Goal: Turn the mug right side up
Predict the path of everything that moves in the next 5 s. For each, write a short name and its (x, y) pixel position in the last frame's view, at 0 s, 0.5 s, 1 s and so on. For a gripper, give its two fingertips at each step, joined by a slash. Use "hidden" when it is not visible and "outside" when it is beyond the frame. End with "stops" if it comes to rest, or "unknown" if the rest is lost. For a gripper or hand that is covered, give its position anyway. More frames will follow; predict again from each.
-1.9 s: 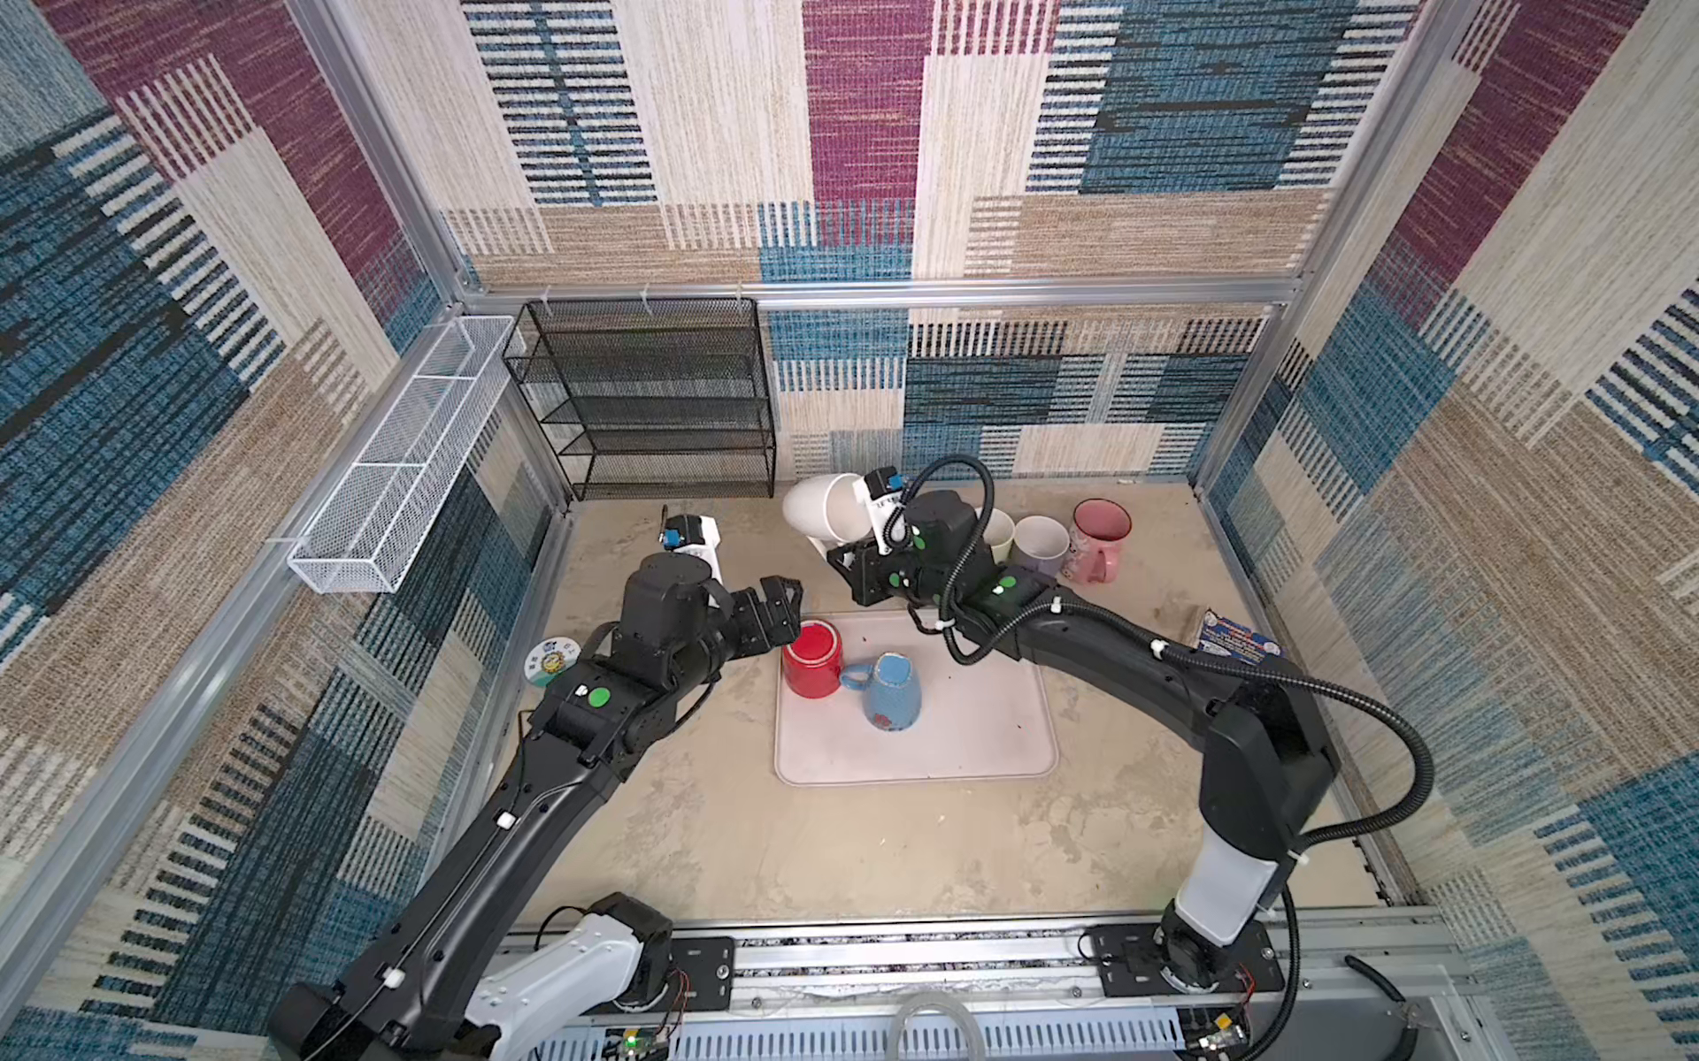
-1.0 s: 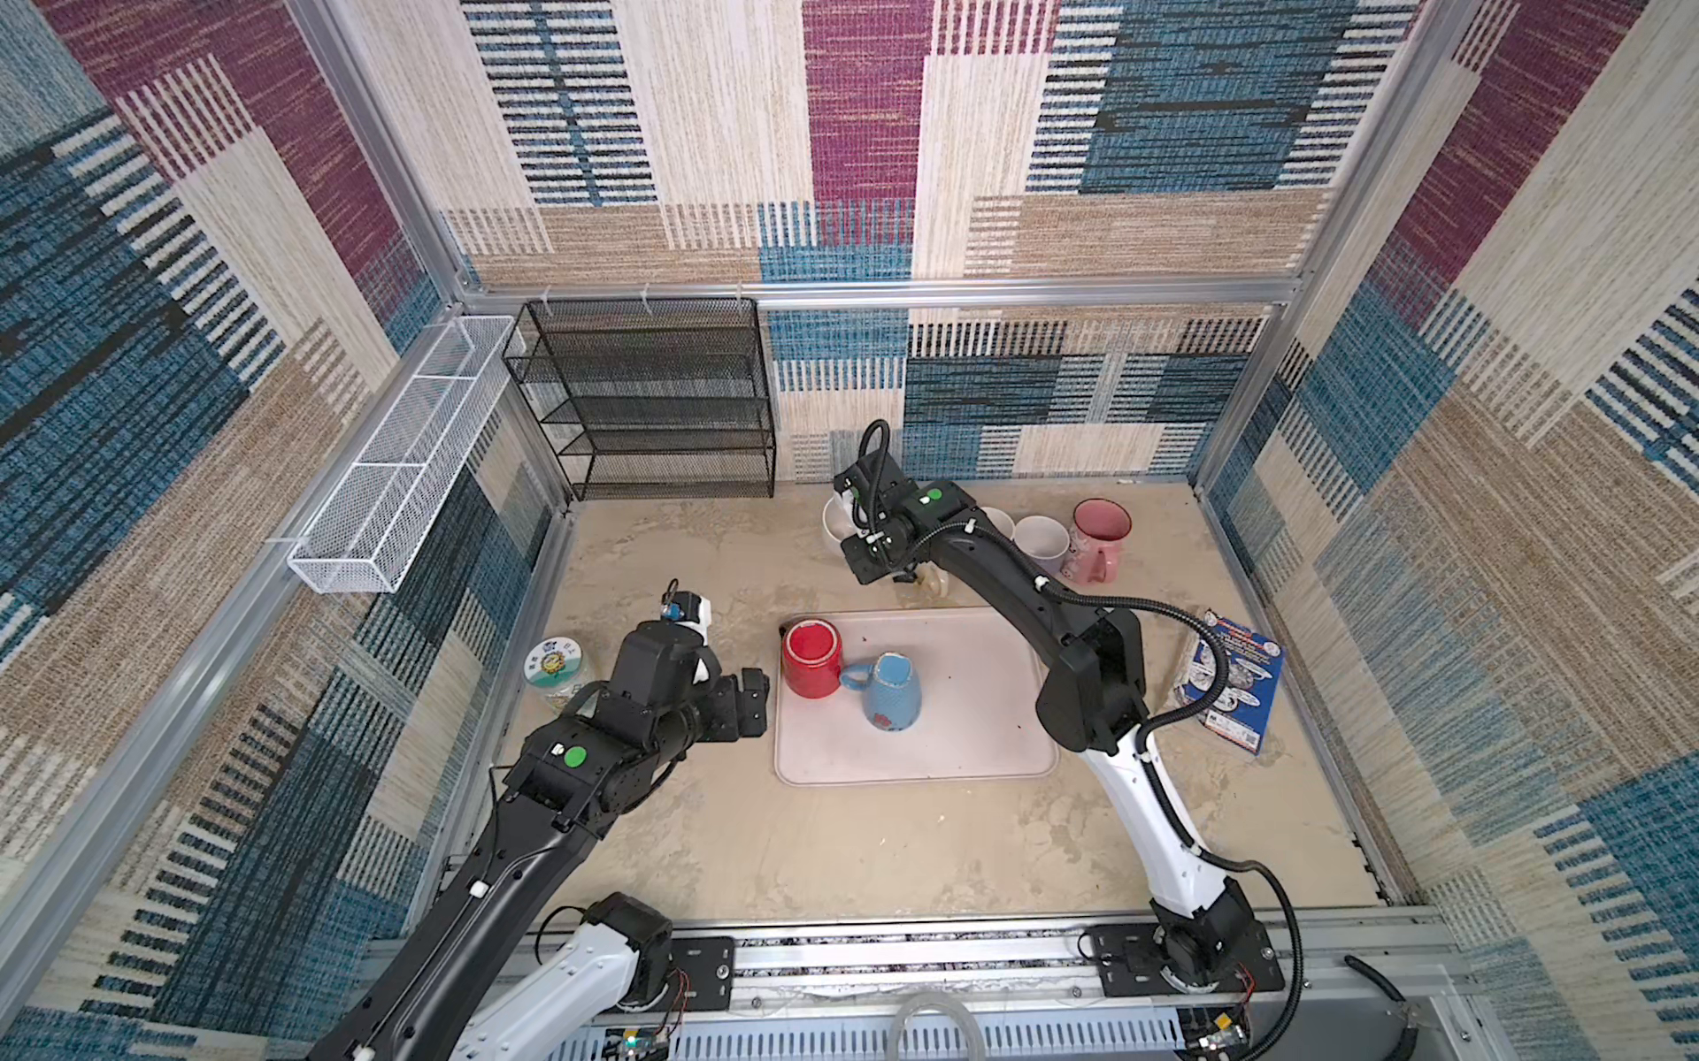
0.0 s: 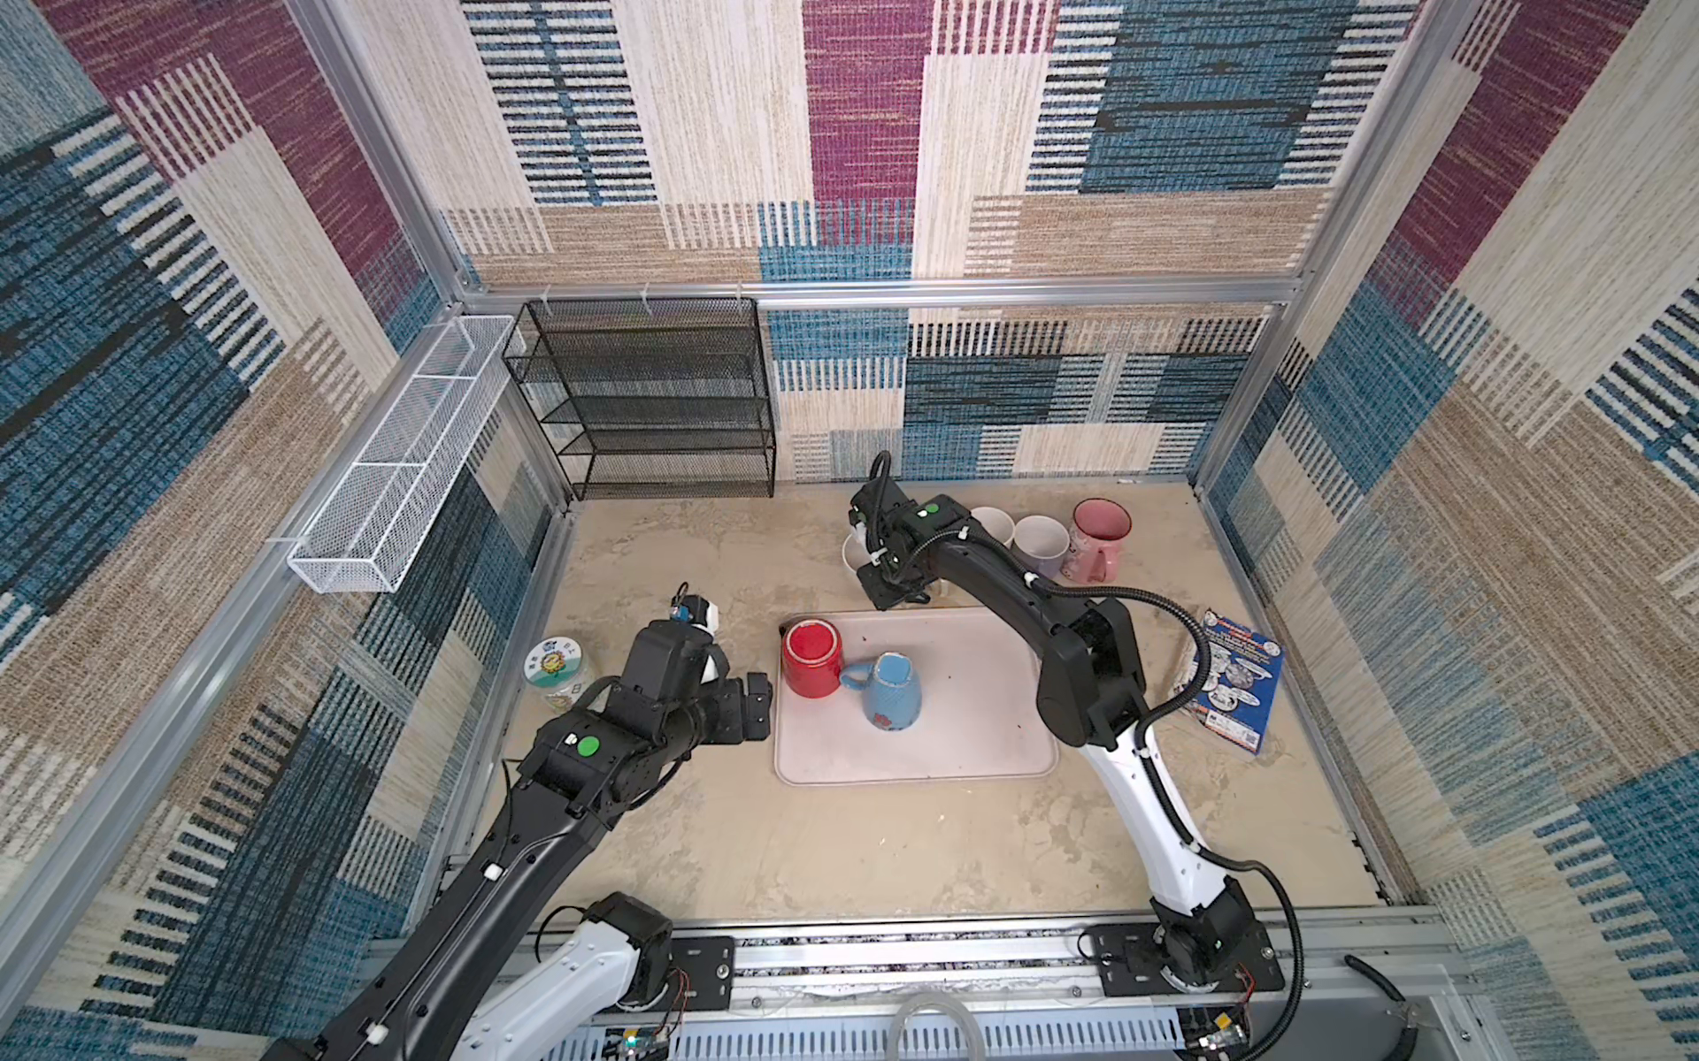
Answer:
robot's left gripper: (696, 693)/(770, 691) (697, 693)/(770, 691) (714, 678)/(784, 681) (792, 645)/(821, 648) (863, 630)/(872, 632) (865, 658)/(866, 658) (861, 685)/(863, 685) (873, 710)/(874, 710) (893, 701)/(895, 701) (844, 704)/(853, 704) (813, 727)/(825, 728)
robot's right gripper: (884, 594)/(892, 590) (878, 585)/(894, 576) (881, 569)/(910, 555) (921, 603)/(950, 591) (950, 699)/(955, 697) (915, 715)/(918, 714) (892, 706)/(894, 706) (901, 683)/(905, 683) (921, 673)/(943, 671) (897, 676)/(925, 670) (895, 690)/(923, 687)

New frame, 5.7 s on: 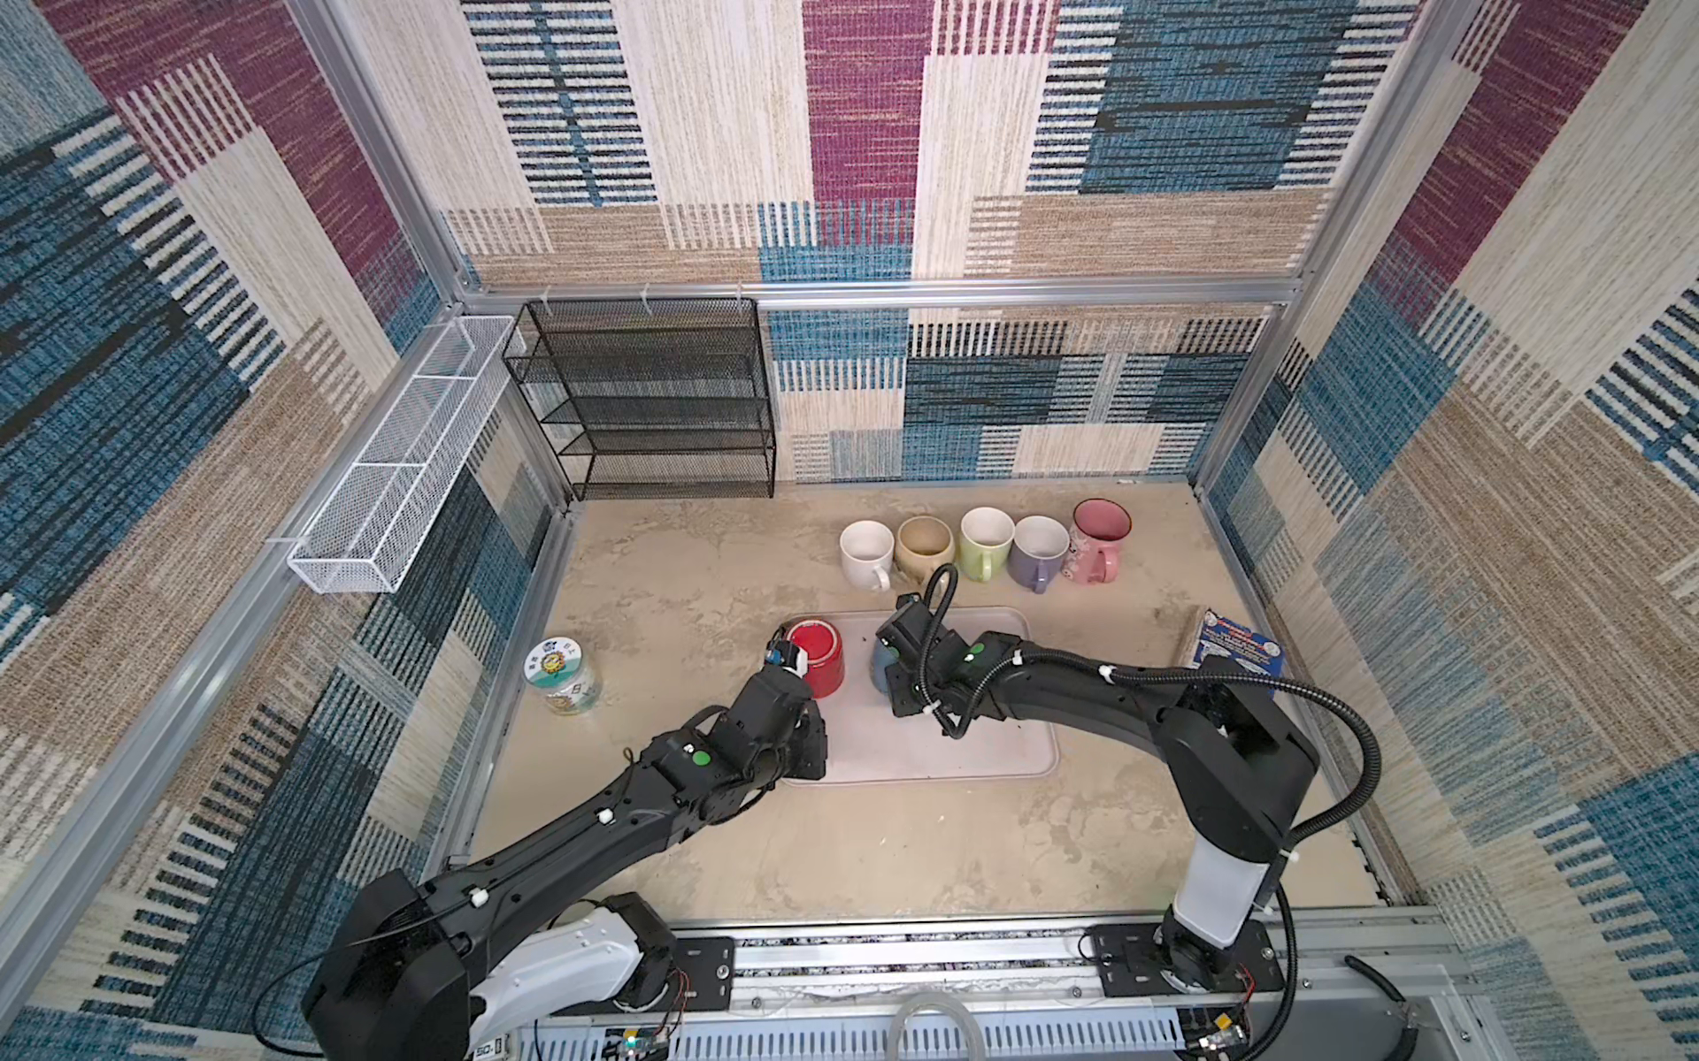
light blue mug: (897, 668) (895, 663) (897, 661) (900, 643) (903, 628) (917, 619) (930, 609) (923, 604) (916, 599) (913, 601) (898, 604)
robot's left gripper: (809, 732)/(823, 732) (808, 732)/(822, 733) (808, 731)/(821, 732) (799, 733)/(838, 734) (809, 726)/(858, 729) (834, 710)/(872, 714) (872, 681)/(893, 684) (893, 656)/(906, 662) (906, 643)/(912, 648) (909, 643)/(912, 645) (889, 652)/(893, 655)
robot's right gripper: (901, 685)/(920, 681) (897, 673)/(913, 670) (909, 673)/(916, 671) (911, 664)/(920, 662) (916, 656)/(924, 654) (920, 659)/(926, 656) (938, 648)/(941, 645) (933, 639)/(934, 635) (921, 642)/(922, 639) stops

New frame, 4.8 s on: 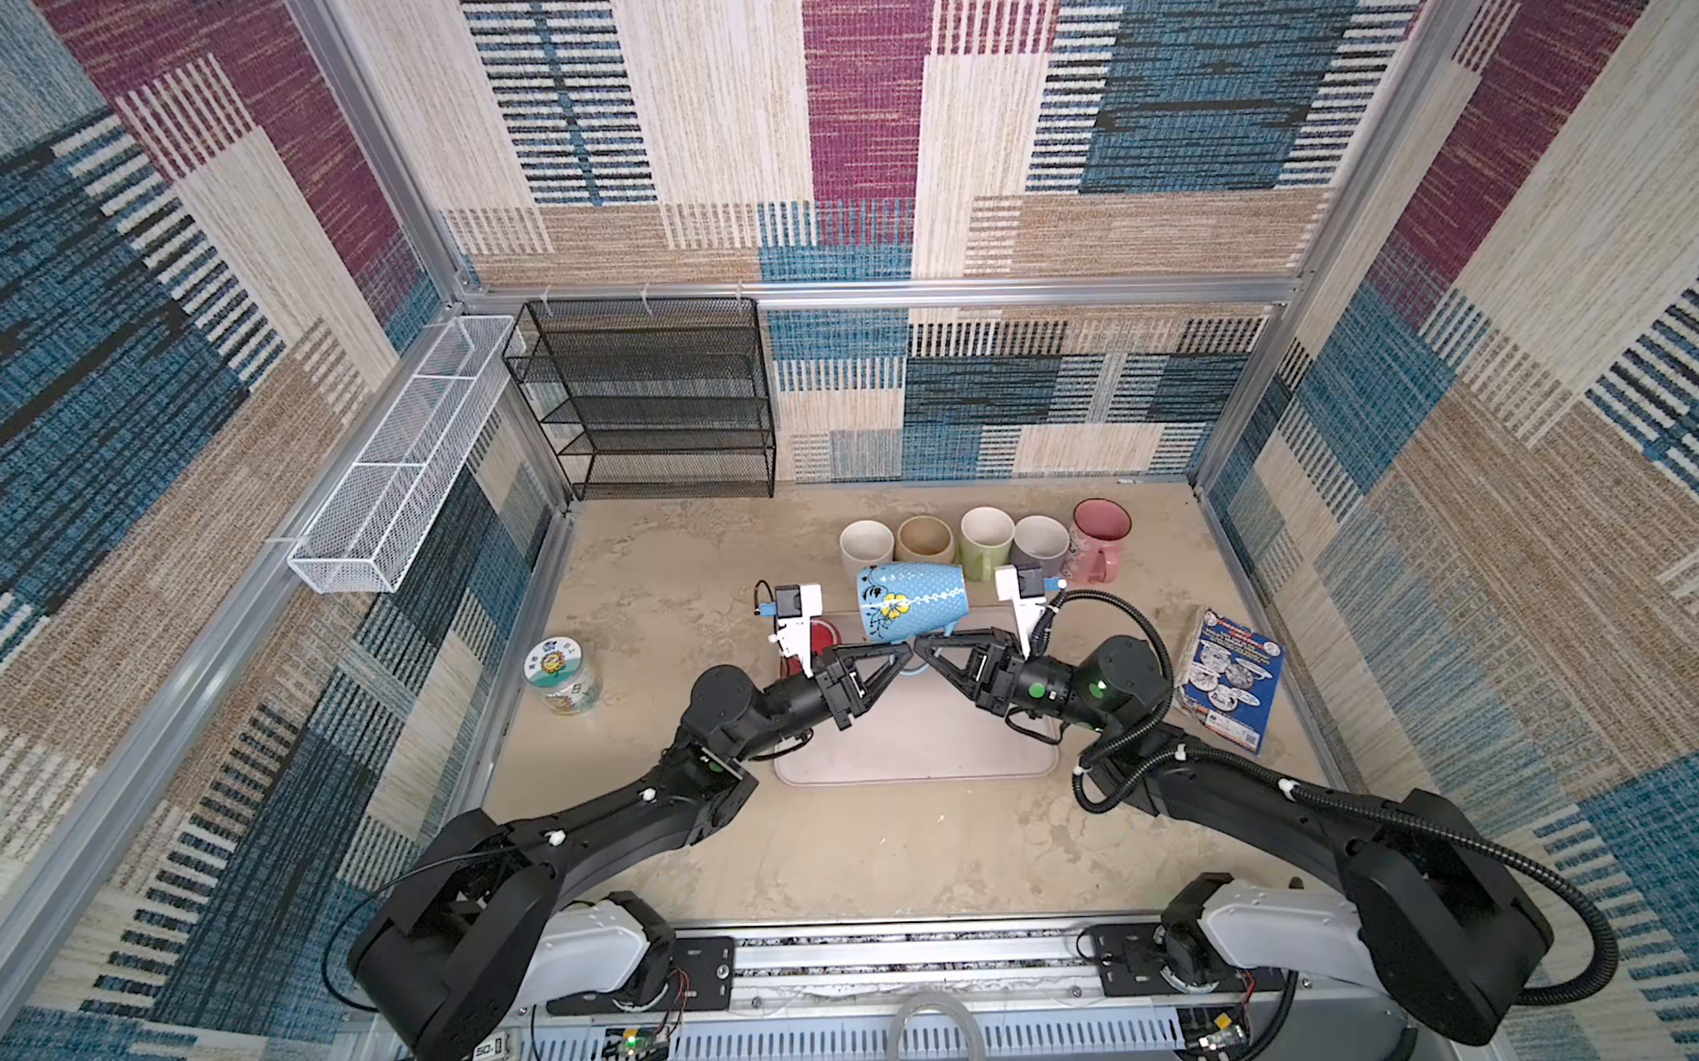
light blue mug: (910, 602) (878, 607) (828, 605) (796, 577) (776, 558) (788, 542) (797, 548) (805, 558) stops
robot's left gripper: (905, 646)/(908, 649) (870, 652)/(875, 655) (813, 648)/(823, 650) (772, 622)/(784, 623) (754, 599)/(766, 600) (773, 556)/(784, 557) (779, 562)/(790, 565) (789, 576)/(799, 579) (792, 580)/(802, 583) stops
robot's right gripper: (918, 643)/(919, 639) (916, 646)/(920, 634) (920, 647)/(937, 631) (923, 655)/(951, 643) (934, 676)/(964, 663) stops

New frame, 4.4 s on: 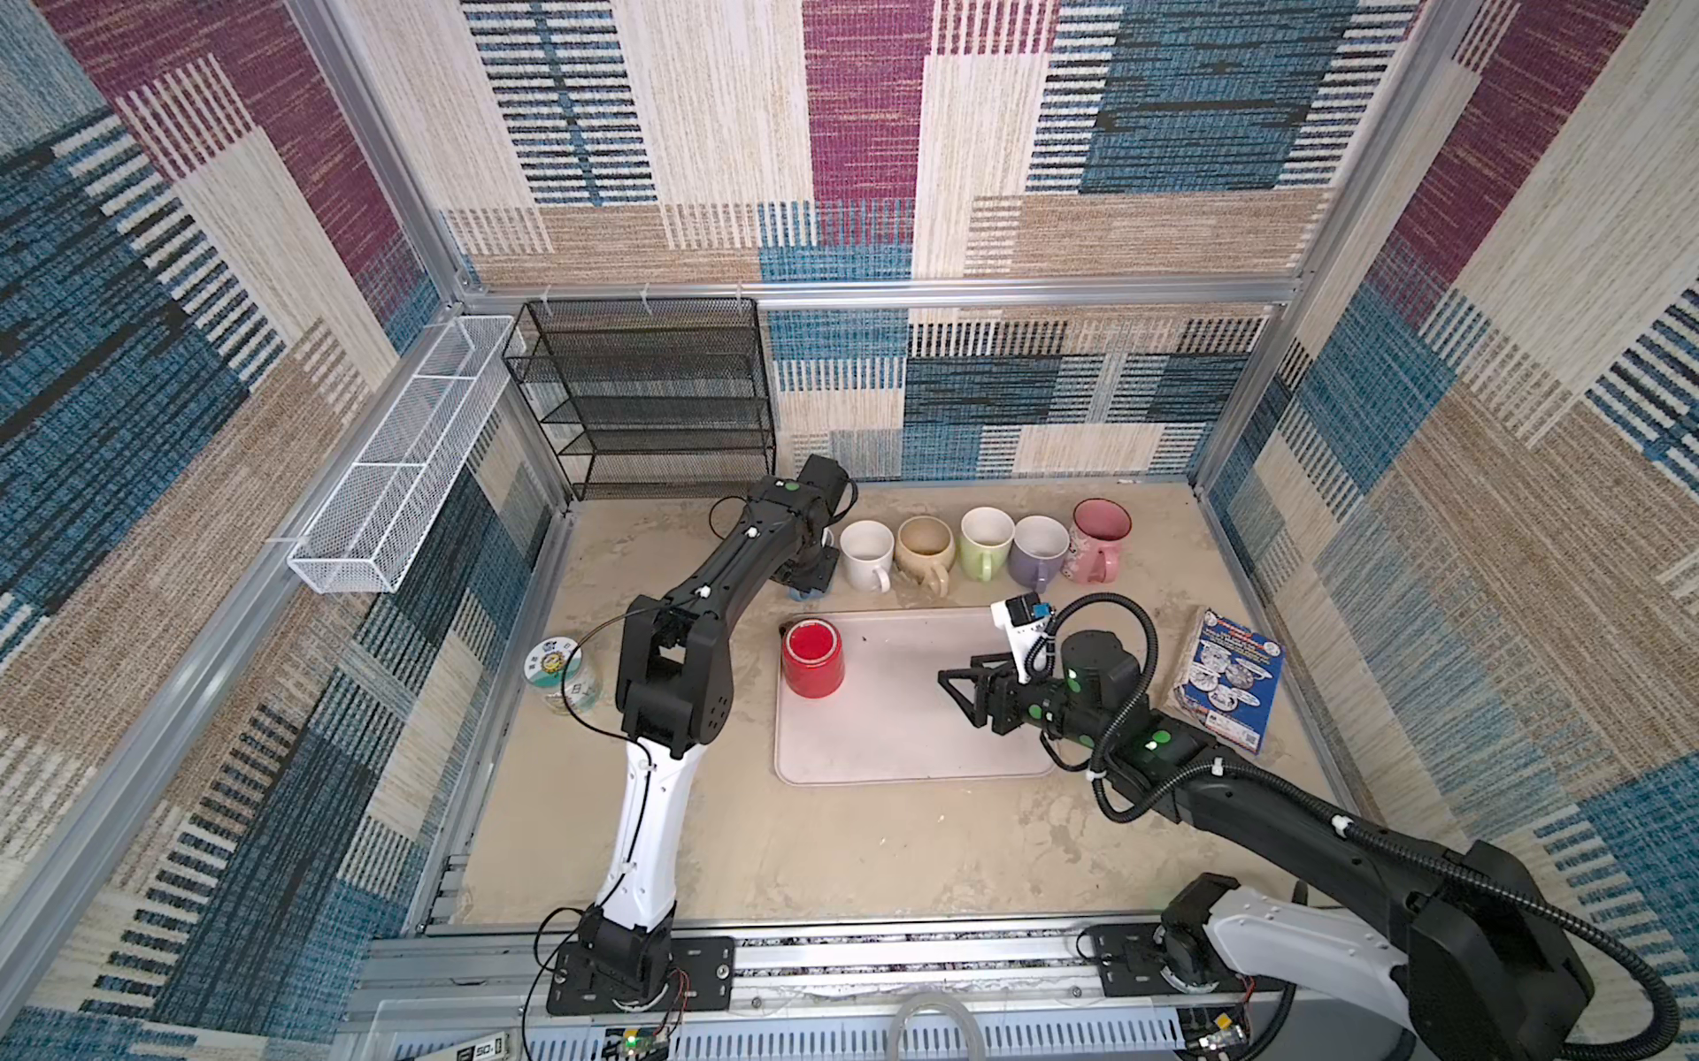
red mug: (812, 658) (812, 658) (812, 658) (823, 665) (849, 682) (864, 690) (864, 690) (864, 691) (870, 697) (880, 683) (882, 669)
robot's left gripper: (794, 580)/(804, 584) (791, 577)/(813, 585) (785, 598)/(819, 608) (791, 633)/(826, 640) (824, 660)/(859, 667) (829, 688)/(862, 694) (807, 672)/(839, 674) (811, 658)/(833, 657) (816, 683)/(827, 682) (849, 721)/(859, 720) (853, 713)/(868, 713)
robot's right gripper: (940, 677)/(970, 663) (940, 675)/(971, 661) (941, 673)/(972, 658) (941, 674)/(972, 660) (940, 675)/(972, 660) (937, 673)/(969, 659) (915, 691)/(946, 675) (907, 733)/(937, 720) (890, 732)/(920, 721) (886, 700)/(917, 693) (898, 678)/(930, 670)

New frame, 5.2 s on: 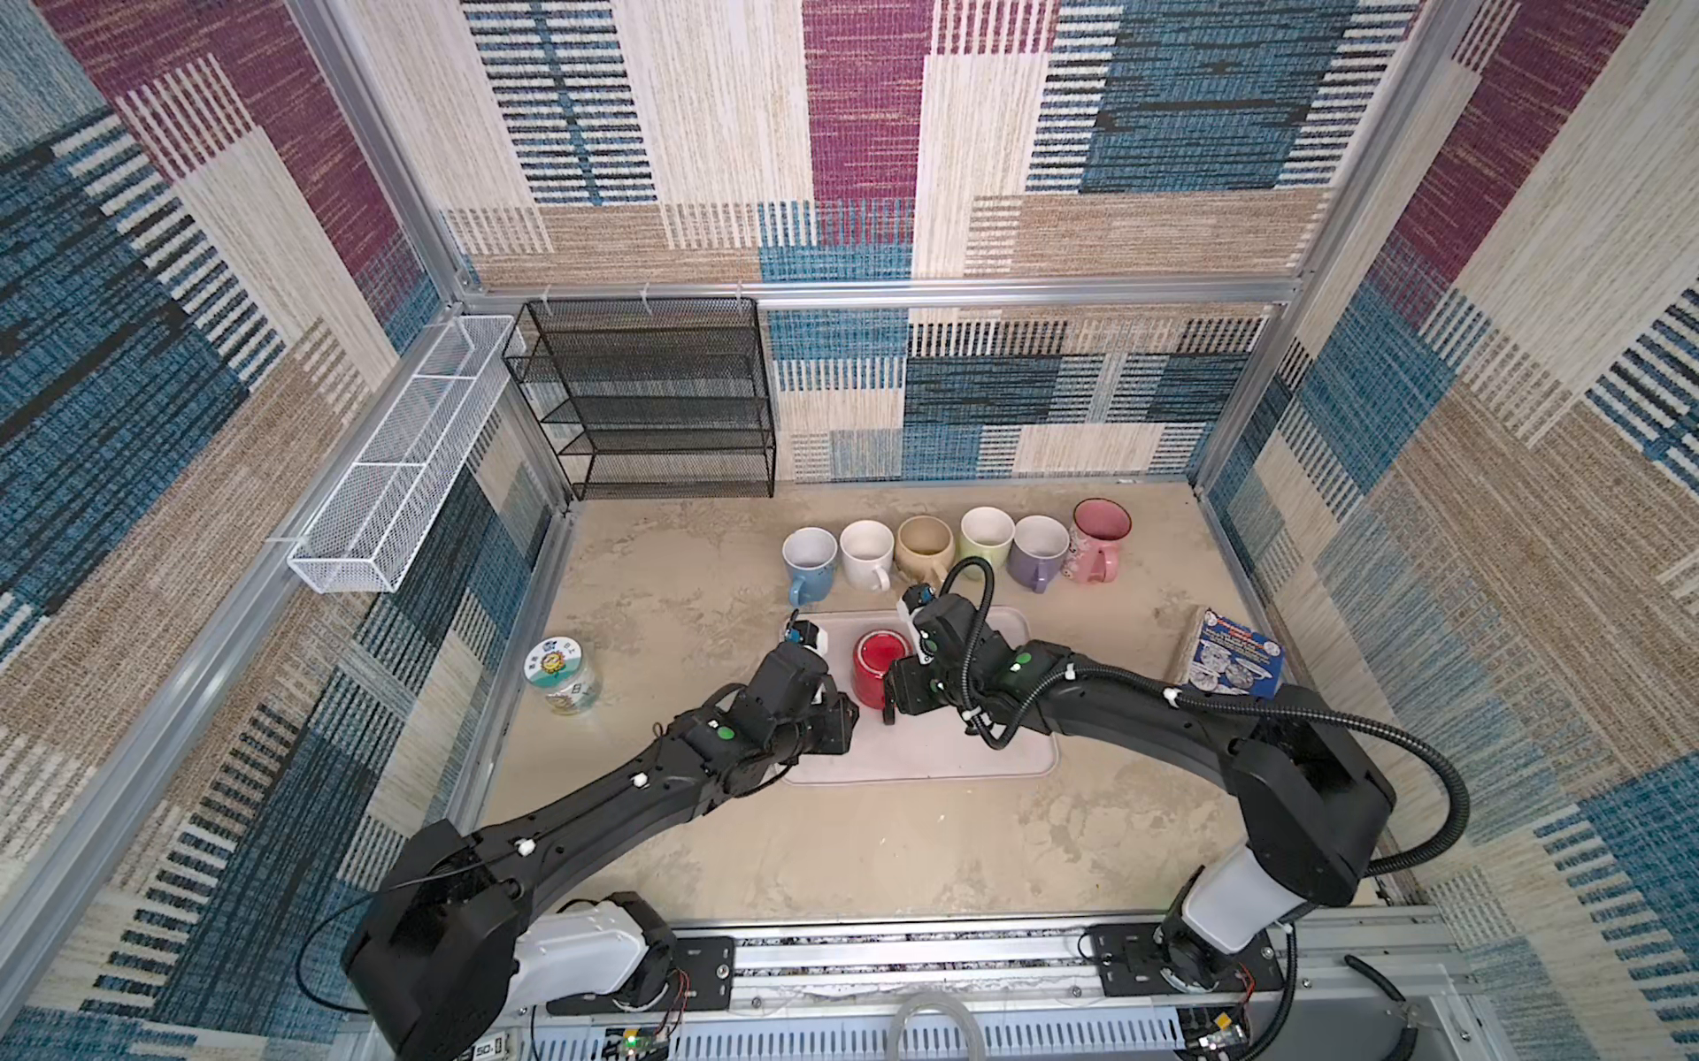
red mug: (881, 668) (879, 666) (881, 660) (884, 658) (889, 645) (889, 615) (893, 603) (897, 591) stops
robot's left gripper: (832, 713)/(857, 713) (800, 733)/(832, 734) (791, 747)/(823, 748) (794, 745)/(825, 746) (798, 749)/(842, 752) (834, 725)/(870, 729) (863, 668)/(878, 673) (880, 640)/(886, 650) (888, 636)/(893, 645) stops
robot's right gripper: (886, 681)/(919, 672) (878, 694)/(906, 687) (891, 691)/(904, 688) (893, 686)/(903, 684) (898, 676)/(906, 674) (903, 651)/(909, 649) (914, 638)/(917, 635) stops

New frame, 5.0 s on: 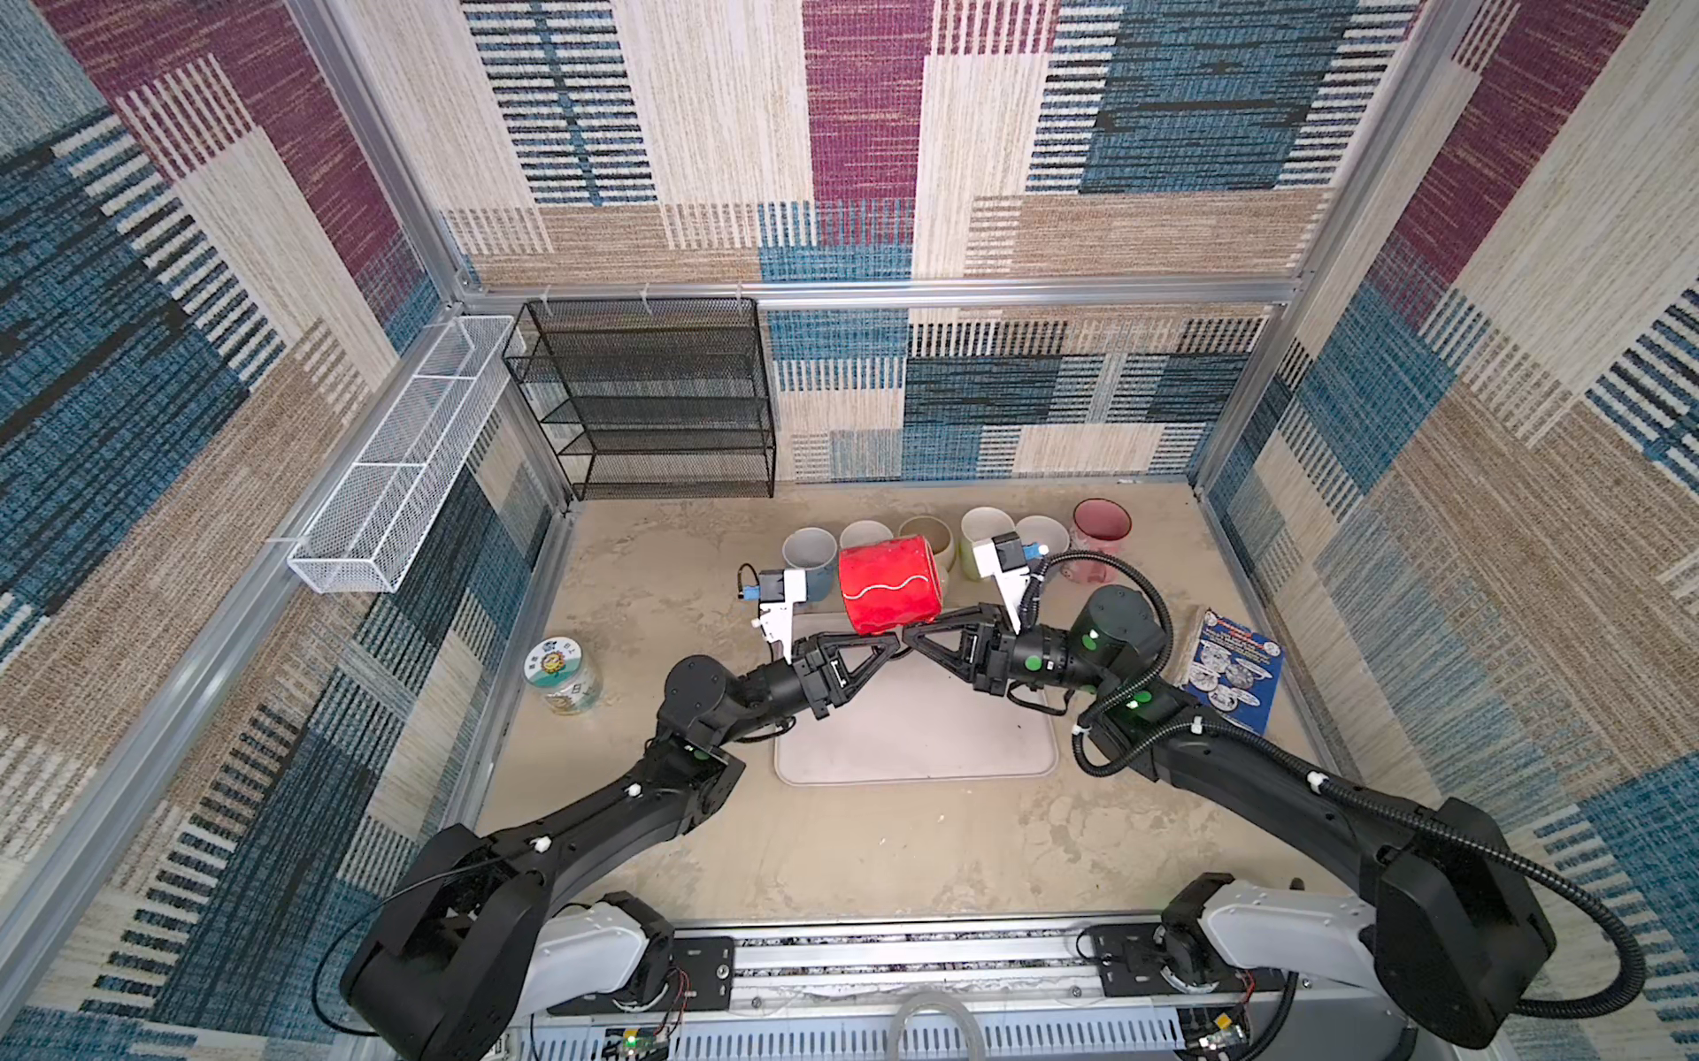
red mug: (889, 586) (852, 607) (773, 621) (747, 595) (741, 575) (738, 565) (746, 565) (751, 568) stops
robot's left gripper: (894, 637)/(896, 640) (854, 656)/(858, 658) (773, 669)/(782, 668) (723, 651)/(734, 650) (722, 610)/(734, 610) (722, 594)/(733, 595) (737, 595)/(747, 595) (743, 596)/(753, 596) (746, 606)/(755, 606) (731, 595)/(763, 596) (672, 620)/(738, 619)
robot's right gripper: (904, 636)/(904, 633) (899, 657)/(904, 641) (920, 651)/(940, 630) (946, 655)/(974, 633) (957, 657)/(990, 638) (963, 654)/(998, 637) (961, 655)/(996, 638) (960, 654)/(996, 639) (964, 650)/(1000, 633) (975, 638)/(1014, 622) (1012, 620)/(1080, 612)

